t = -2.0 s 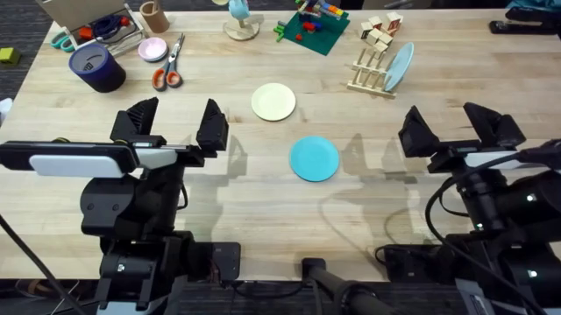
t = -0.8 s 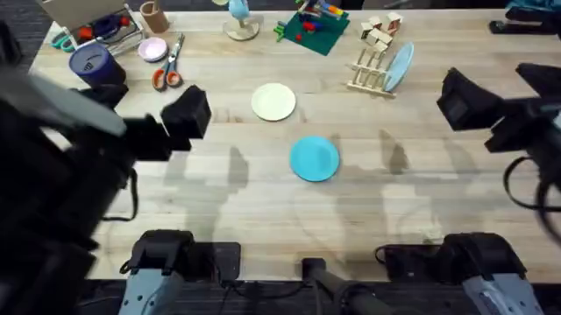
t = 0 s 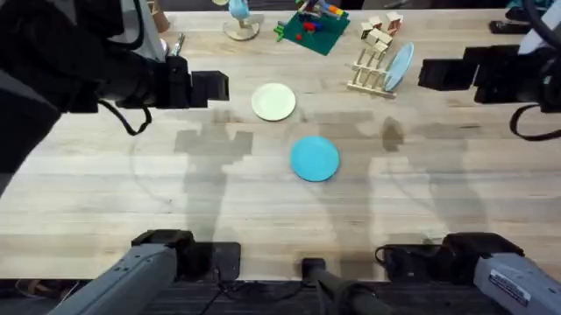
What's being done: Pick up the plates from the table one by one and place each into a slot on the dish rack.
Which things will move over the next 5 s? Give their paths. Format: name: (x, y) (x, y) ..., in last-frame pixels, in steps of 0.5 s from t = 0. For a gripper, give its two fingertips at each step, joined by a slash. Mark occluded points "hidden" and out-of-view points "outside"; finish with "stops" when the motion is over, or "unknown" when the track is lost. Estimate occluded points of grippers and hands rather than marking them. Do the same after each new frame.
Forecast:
robot's left gripper: (166, 93)/(214, 91) (210, 71)/(210, 71) (254, 66)/(254, 66) (257, 84)/(257, 84) (260, 94)/(260, 94) (262, 97)/(262, 97) stops
robot's right gripper: (428, 73)/(481, 72) (428, 73)/(481, 72) (428, 73)/(481, 72) (428, 72)/(481, 72) (428, 73)/(481, 72) (426, 75)/(478, 74) (426, 75)/(478, 74) (384, 71)/(421, 77) (314, 69)/(344, 77) (283, 82)/(311, 94) (273, 87)/(297, 99)

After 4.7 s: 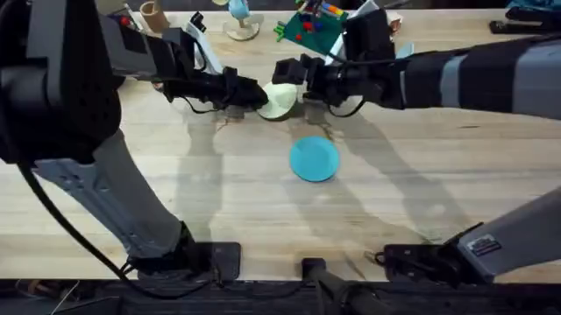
cream plate: (277, 99) (282, 98) (287, 97) (292, 96) (346, 75) (399, 54) (411, 50) (420, 44) (415, 44) (406, 46) (397, 54)
robot's left gripper: (265, 97)/(265, 97) (265, 97)/(265, 97) (264, 96)/(264, 96) (252, 82)/(252, 82) (231, 55)/(231, 55) (251, 81)/(258, 85) (237, 75)/(280, 96) stops
robot's right gripper: (278, 81)/(305, 94) (275, 91)/(288, 98) (282, 93)/(282, 93) (301, 94)/(301, 94) (357, 73)/(357, 73) (421, 34)/(421, 34) (428, 33)/(428, 33) (437, 29)/(437, 29) (424, 20)/(424, 20) (420, 34)/(420, 34) (413, 33)/(413, 33)

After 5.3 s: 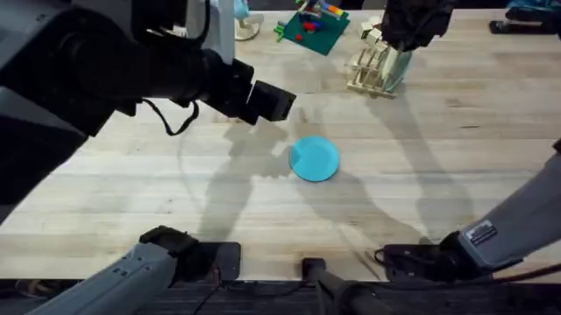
robot's left gripper: (237, 75)/(280, 96) (237, 75)/(280, 96) (237, 75)/(280, 96) (237, 75)/(280, 96) (237, 75)/(280, 96) (236, 81)/(279, 102) (255, 112)/(258, 112) (283, 133)/(283, 133) (288, 139)/(288, 139) (294, 148)/(294, 148) (302, 154)/(302, 154)
robot's right gripper: (403, 45)/(403, 45) (401, 48)/(401, 48) (396, 47)/(405, 48) (406, 35)/(420, 37) (424, 31)/(477, 34) (406, 95)/(463, 101) (388, 110)/(438, 114) (388, 114)/(438, 118) stops

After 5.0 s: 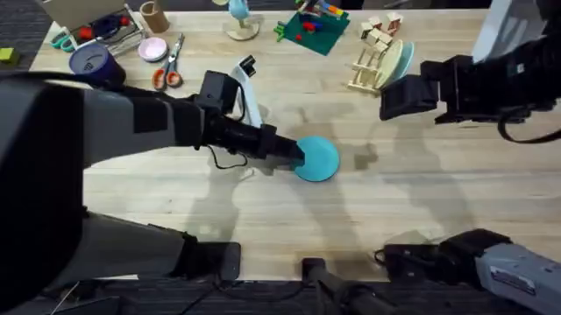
robot's left gripper: (302, 154)/(302, 154) (301, 155)/(301, 155) (305, 149)/(305, 149) (308, 146)/(308, 146) (305, 140)/(305, 140) (305, 146)/(305, 146) stops
robot's right gripper: (388, 115)/(438, 118) (388, 115)/(438, 118) (388, 115)/(438, 118) (388, 116)/(438, 116) (387, 115)/(437, 114) (387, 115)/(437, 114) (388, 115)/(437, 115) (361, 137)/(401, 146) (337, 149)/(368, 165) (320, 147)/(343, 165) (319, 152)/(330, 161)

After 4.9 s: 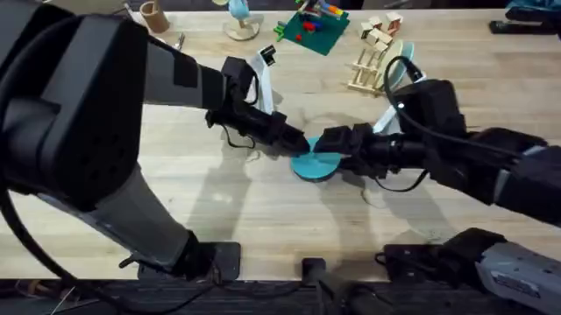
turquoise plate: (316, 157) (314, 156) (336, 138) (375, 109) (410, 73) (409, 32) (414, 15) (425, 14) (422, 24) (403, 39) (390, 52)
robot's left gripper: (308, 146)/(308, 146) (307, 145)/(307, 145) (298, 143)/(298, 143) (273, 95)/(273, 95) (223, 61)/(234, 65) (203, 54)/(252, 72) stops
robot's right gripper: (319, 150)/(332, 161) (323, 156)/(324, 156) (332, 156)/(332, 156) (376, 119)/(376, 119) (425, 69)/(425, 69) (424, 20)/(424, 20) outside (444, 0)/(444, 0) (436, 10)/(437, 10) (416, 27)/(416, 27) (400, 40)/(400, 40)

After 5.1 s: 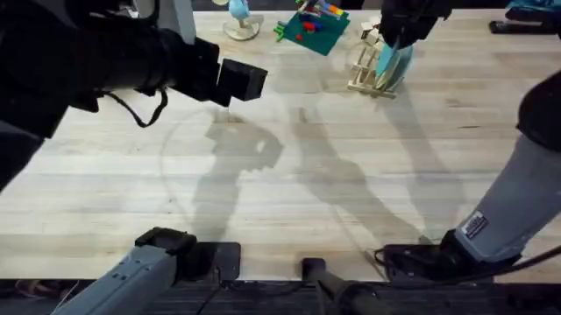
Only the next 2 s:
turquoise plate: (387, 55) (380, 60) stops
robot's right gripper: (398, 43)/(398, 43) (391, 49)/(391, 49) (388, 48)/(394, 49) (387, 51)/(407, 52) (411, 28)/(476, 30)

